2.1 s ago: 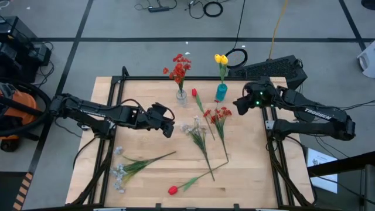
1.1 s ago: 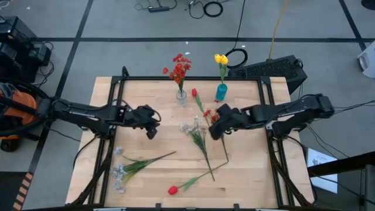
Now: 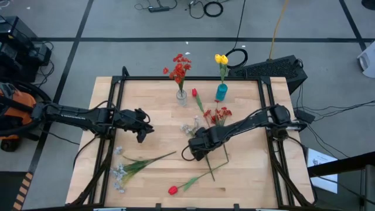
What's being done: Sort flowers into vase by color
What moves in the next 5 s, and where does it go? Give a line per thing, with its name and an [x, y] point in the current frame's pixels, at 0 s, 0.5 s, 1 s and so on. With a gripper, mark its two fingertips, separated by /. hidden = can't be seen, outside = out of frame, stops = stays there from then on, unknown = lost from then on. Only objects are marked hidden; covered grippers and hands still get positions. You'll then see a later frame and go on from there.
white flower bunch: [197, 137] [194, 135] [190, 134] [189, 127] [203, 102] [235, 81] [242, 72] [247, 66] [245, 64] stops
robot's left gripper: [153, 128]/[154, 131] [153, 129]/[154, 132] [152, 131]/[153, 134] [152, 130]/[153, 133] [153, 128]/[154, 131] [155, 123]/[156, 125] [154, 118]/[156, 120] stops
robot's right gripper: [205, 149]/[208, 146] [202, 154]/[206, 151] [205, 154]/[205, 153] [197, 134]/[198, 134] [209, 120]/[209, 120] [225, 98]/[225, 98] [231, 82]/[231, 82] [238, 70]/[238, 70] [232, 72]/[232, 72] stops

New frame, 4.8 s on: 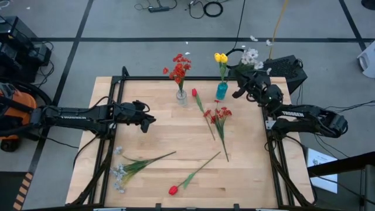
white flower bunch: [246, 64] [240, 67] [234, 70] stops
robot's left gripper: [154, 118]/[156, 120] [155, 117]/[157, 119] [155, 116]/[157, 118] [155, 116]/[157, 118] [155, 117]/[157, 119] [155, 117]/[157, 119] [159, 118]/[161, 119] [185, 117]/[188, 117] [206, 119]/[209, 119] [209, 125]/[209, 125] [210, 121]/[212, 121]
robot's right gripper: [234, 70]/[234, 70] [231, 74]/[231, 74] [227, 80]/[227, 80] [226, 85]/[229, 82] [234, 89]/[238, 85] [241, 96]/[242, 95] [252, 112]/[252, 112] stops

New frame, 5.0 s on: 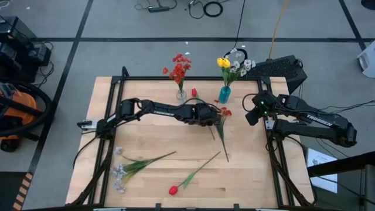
red tulip: [200, 107] [200, 107] [197, 107] [194, 107] [191, 108] [190, 112] [188, 118] [187, 115] [184, 99] [180, 79] [177, 69]
robot's left gripper: [210, 121]/[212, 121] [210, 123]/[213, 123] [196, 134]/[199, 135] [185, 121]/[188, 123] [188, 117]/[191, 118] [188, 112]/[191, 113] [189, 117]/[189, 117] [182, 129]/[183, 129] [174, 121]/[174, 121] [180, 88]/[180, 88] [180, 77]/[181, 77]
robot's right gripper: [250, 112]/[250, 112] [250, 112]/[250, 112] [250, 112]/[250, 112] [250, 112]/[250, 112] [250, 112]/[250, 112] [250, 112]/[250, 112] [250, 112]/[250, 112] [250, 112]/[250, 112] [245, 107]/[245, 107] [241, 103]/[241, 103] [241, 103]/[241, 103]

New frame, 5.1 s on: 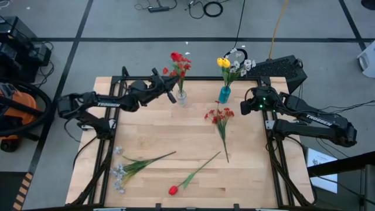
red tulip: [177, 68] [179, 69] [176, 74] [178, 79] stops
red flower bunch: [179, 72] [179, 72] [179, 72] [176, 73] [175, 74] [176, 75] [176, 76] [175, 77] stops
robot's left gripper: [180, 76]/[180, 76] [181, 75]/[181, 75] [178, 81]/[178, 81] [181, 86]/[182, 87] [181, 89]/[182, 90] [180, 91]/[180, 92] [180, 91]/[180, 92] [180, 93]/[180, 94] [178, 93]/[180, 97] [171, 98]/[174, 102] [171, 108]/[174, 111]

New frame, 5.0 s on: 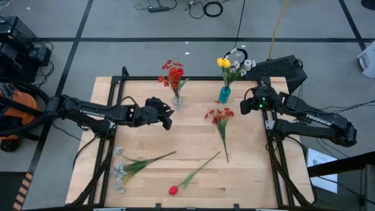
red flower bunch: [221, 123] [221, 123] [221, 123] [221, 123] [221, 123] [220, 123] [209, 124] [191, 125] [185, 107] [179, 89] [176, 84]
robot's left gripper: [171, 108]/[174, 111] [178, 119]/[182, 122] [167, 129]/[170, 132] [157, 127]/[159, 131] [152, 126]/[154, 130] [152, 127]/[154, 130] [152, 127]/[154, 130] [152, 126]/[154, 130] [152, 127]/[154, 131] [153, 126]/[154, 130] [153, 121]/[155, 124]
robot's right gripper: [242, 101]/[242, 101] [241, 103]/[241, 103] [239, 117]/[239, 117] [232, 128]/[232, 128] [226, 138]/[227, 137] [221, 141]/[226, 139] [221, 141]/[222, 140] [207, 136]/[207, 136] [178, 115]/[178, 115] [177, 93]/[177, 93] [175, 91]/[175, 90]

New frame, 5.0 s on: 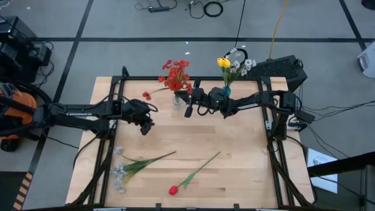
red flower bunch: [176, 84] [177, 82] [177, 84] [178, 89] [181, 95] stops
robot's left gripper: [153, 121]/[155, 124] [153, 120]/[154, 123] [153, 119]/[154, 122] [152, 120]/[154, 122] [152, 120]/[154, 122] [152, 120]/[154, 122] [153, 123]/[154, 126] [153, 130]/[154, 134] [152, 137]/[154, 140] [155, 149]/[158, 151] [154, 150]/[158, 152]
robot's right gripper: [175, 91]/[175, 90] [177, 85]/[177, 85] [175, 88]/[175, 88] [175, 94]/[175, 94] [176, 97]/[177, 95] [187, 98]/[189, 94] [202, 110]/[203, 108] [204, 129]/[204, 129] [205, 141]/[205, 141] [205, 155]/[205, 155] [194, 168]/[194, 167]

